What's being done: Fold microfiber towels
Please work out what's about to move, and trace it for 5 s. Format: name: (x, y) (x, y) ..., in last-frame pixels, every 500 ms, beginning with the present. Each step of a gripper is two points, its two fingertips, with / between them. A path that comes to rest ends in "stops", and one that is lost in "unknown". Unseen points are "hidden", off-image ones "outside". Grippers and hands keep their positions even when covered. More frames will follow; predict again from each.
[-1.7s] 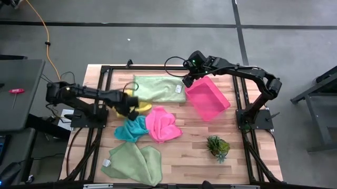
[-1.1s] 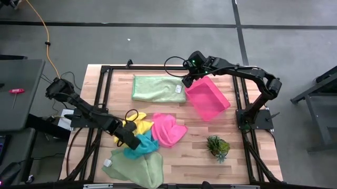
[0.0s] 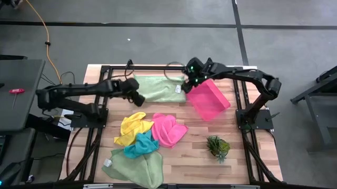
pink plastic bin: (207, 98) (208, 98) (209, 99) (214, 100) (217, 100) stops
robot's left gripper: (139, 94)/(139, 94) (140, 91)/(140, 91) (140, 90)/(140, 90) (140, 90)/(140, 90) (139, 87)/(139, 87) (138, 91)/(138, 91) (138, 91)/(138, 91) (138, 92)/(138, 92) (136, 83)/(136, 83) (139, 94)/(139, 94) (133, 98)/(133, 102)
robot's right gripper: (181, 90)/(185, 87) (182, 91)/(182, 91) (186, 89)/(186, 89) (198, 83)/(198, 83) (184, 90)/(184, 90) (181, 99)/(181, 99) (180, 102)/(180, 102) (184, 105)/(184, 105) (182, 103)/(182, 103) (186, 100)/(186, 100) (184, 100)/(185, 99)

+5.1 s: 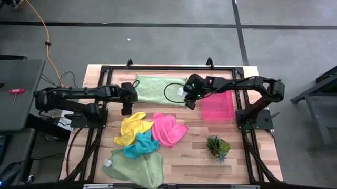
robot's left gripper: (134, 98)/(134, 103) (134, 99)/(134, 103) (133, 103)/(133, 103) (133, 103)/(133, 103) (133, 104)/(133, 104) (134, 103)/(134, 104) (134, 98)/(134, 98) (131, 90)/(131, 90) (133, 88)/(133, 88) (134, 85)/(134, 85) (138, 99)/(138, 99)
robot's right gripper: (184, 100)/(185, 98) (184, 101)/(186, 97) (185, 107)/(185, 103) (186, 107)/(186, 103) (186, 106)/(186, 106) (187, 109)/(187, 109) (188, 99)/(188, 99) (186, 89)/(186, 89) (186, 85)/(186, 85) (185, 84)/(185, 84) (186, 97)/(186, 97)

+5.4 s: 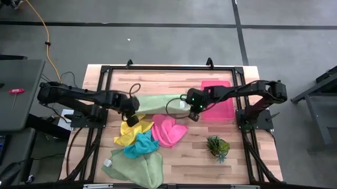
robot's left gripper: (134, 114)/(134, 114) (130, 106)/(130, 106) (132, 101)/(132, 101) (132, 99)/(132, 99) (130, 94)/(132, 96) (135, 93)/(138, 96) (138, 99)/(141, 102) (139, 98)/(142, 100) (131, 101)/(134, 102) (129, 102)/(134, 103) (131, 101)/(139, 101)
robot's right gripper: (190, 111)/(190, 111) (190, 103)/(190, 103) (188, 98)/(188, 98) (188, 96)/(188, 96) (186, 92)/(190, 89) (182, 97)/(185, 93) (185, 98)/(187, 94) (185, 100)/(185, 100) (185, 101)/(185, 101) stops

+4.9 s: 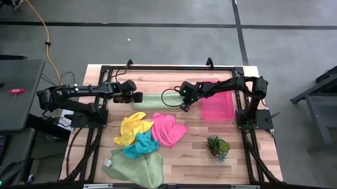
light green microfiber towel: (162, 101) (161, 101) (161, 101) (157, 100) (151, 99) (150, 96) (155, 97) (161, 98) (164, 99) (168, 100) (170, 100)
robot's left gripper: (131, 100)/(139, 100) (132, 105)/(139, 104) (135, 104)/(137, 104) (132, 99)/(132, 99) (127, 96)/(127, 96) (130, 90)/(130, 90) (144, 92)/(144, 92) (157, 96)/(157, 96) (165, 99)/(165, 99) (169, 102)/(170, 102) (171, 102)/(171, 102)
robot's right gripper: (184, 102)/(184, 102) (184, 102)/(184, 102) (182, 102)/(182, 102) (180, 103)/(180, 103) (169, 104)/(169, 104) (177, 98)/(177, 98) (181, 97)/(181, 97) (184, 93)/(184, 93) (185, 91)/(185, 91) (187, 100)/(187, 100) (182, 103)/(182, 103)

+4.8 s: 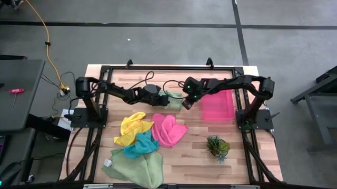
robot's left gripper: (169, 102)/(169, 102) (174, 99)/(174, 99) (175, 98)/(178, 98) (176, 97)/(178, 96) (170, 89)/(171, 90) (163, 97)/(164, 97) (160, 109)/(160, 109) (162, 97)/(162, 97) (162, 104)/(162, 104) (158, 100)/(158, 100) (156, 92)/(156, 92)
robot's right gripper: (185, 102)/(185, 102) (180, 103)/(180, 103) (180, 103)/(180, 103) (183, 103)/(183, 103) (186, 98)/(186, 98) (177, 99)/(177, 99) (180, 100)/(180, 100) (182, 101)/(182, 101) (182, 101)/(182, 101) (183, 96)/(183, 96) (175, 87)/(175, 87)

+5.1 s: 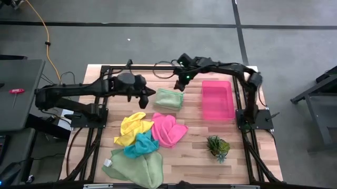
robot's left gripper: (156, 92)/(156, 92) (154, 95)/(154, 95) (154, 96)/(154, 96) (153, 97)/(153, 97) (152, 96)/(152, 96) (153, 98)/(153, 98) (152, 98)/(152, 98) (146, 98)/(146, 98) stops
robot's right gripper: (174, 90)/(175, 88) (171, 95)/(173, 90) (171, 98)/(172, 92) (173, 93)/(174, 86) (179, 98)/(179, 98) (177, 100)/(177, 100) (176, 101)/(176, 101) (171, 102)/(171, 102) (177, 98)/(179, 97) (173, 99)/(179, 97) (169, 103)/(175, 101)

